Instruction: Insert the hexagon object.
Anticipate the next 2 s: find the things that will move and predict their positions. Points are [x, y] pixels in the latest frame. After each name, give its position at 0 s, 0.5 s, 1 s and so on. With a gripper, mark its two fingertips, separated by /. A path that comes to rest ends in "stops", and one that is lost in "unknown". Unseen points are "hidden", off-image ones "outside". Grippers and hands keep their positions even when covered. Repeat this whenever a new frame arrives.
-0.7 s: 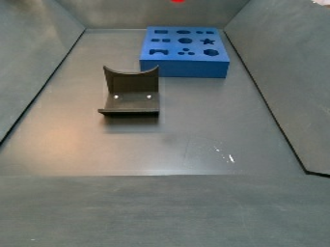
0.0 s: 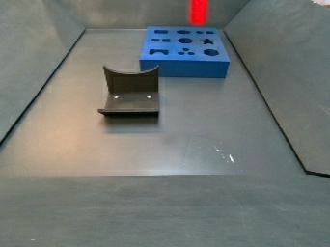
red hexagon peg: [199, 10] [214, 20] [217, 25] [217, 26] [215, 28]
robot gripper: outside outside [211, 4]/[230, 6] [210, 3]/[230, 6] [208, 12]/[226, 16]

